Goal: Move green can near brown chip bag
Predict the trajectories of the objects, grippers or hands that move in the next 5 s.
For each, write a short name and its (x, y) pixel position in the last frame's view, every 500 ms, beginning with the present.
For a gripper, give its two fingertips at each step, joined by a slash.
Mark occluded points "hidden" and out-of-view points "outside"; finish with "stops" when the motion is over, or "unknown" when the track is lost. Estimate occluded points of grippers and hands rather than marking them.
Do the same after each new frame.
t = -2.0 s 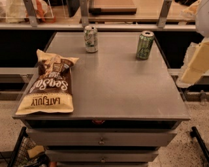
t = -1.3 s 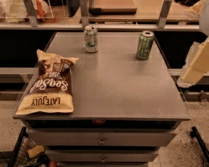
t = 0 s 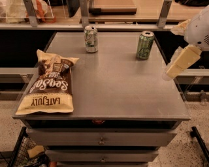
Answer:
robot gripper with yellow fingers: (166, 77)/(171, 30) (160, 71)/(169, 30) (155, 68)/(165, 31) (152, 66)/(164, 32) (152, 65)/(167, 33) (151, 63)/(169, 34) (149, 61)/(169, 33) (144, 57)/(164, 32) (138, 55)/(157, 32) (134, 53)/(147, 33) (132, 50)/(142, 32)

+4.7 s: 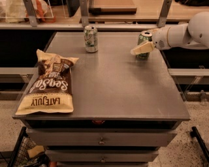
green soda can: (144, 45) (143, 44) (141, 42) (140, 41) (138, 42) (127, 48) (120, 51) (113, 54) (102, 60) (94, 68) (89, 75)
robot gripper with yellow fingers: (132, 52)/(144, 33) (132, 49)/(141, 32) (132, 47)/(139, 31) (132, 45)/(137, 30) (131, 46)/(135, 31) (120, 53)/(123, 36) (113, 56)/(116, 39) (106, 59)/(108, 41) (96, 66)/(97, 47) (89, 74)/(88, 54) (85, 82)/(82, 61)

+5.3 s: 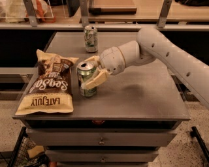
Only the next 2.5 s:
green soda can: (87, 79) (85, 79) (83, 80) stops
robot gripper with yellow fingers: (83, 86)/(79, 66) (81, 88)/(77, 66) (80, 89)/(76, 66) (82, 90)/(76, 65) (91, 90)/(81, 59) (101, 89)/(85, 54)

